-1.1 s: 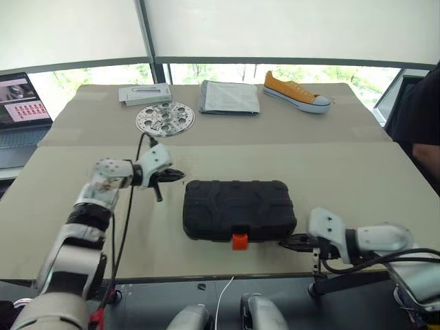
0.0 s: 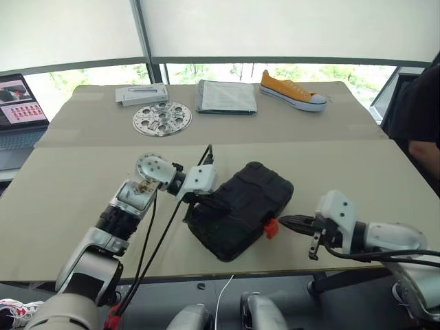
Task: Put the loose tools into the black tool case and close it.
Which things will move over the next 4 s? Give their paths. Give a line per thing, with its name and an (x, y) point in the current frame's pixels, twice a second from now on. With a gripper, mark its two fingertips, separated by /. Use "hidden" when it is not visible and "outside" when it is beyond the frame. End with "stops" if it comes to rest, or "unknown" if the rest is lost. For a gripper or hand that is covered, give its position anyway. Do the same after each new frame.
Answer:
black tool case with orange latch: (241, 212) (241, 212) (241, 212) (241, 212) (232, 207) stops
left gripper: (230, 207)/(229, 210) (232, 204)/(230, 207) (234, 204)/(233, 206) (237, 202)/(236, 205) (239, 202)/(237, 204) (240, 202)/(239, 205) (240, 202)/(239, 205) (240, 202)/(239, 205) (162, 193)/(164, 220)
right gripper: (278, 219)/(278, 221) (276, 238)/(276, 239) (271, 243)/(271, 245) (266, 231)/(266, 233) (271, 214)/(271, 216) (272, 215)/(272, 217) (279, 225)/(279, 227) (256, 206)/(256, 208) (329, 209)/(322, 240)

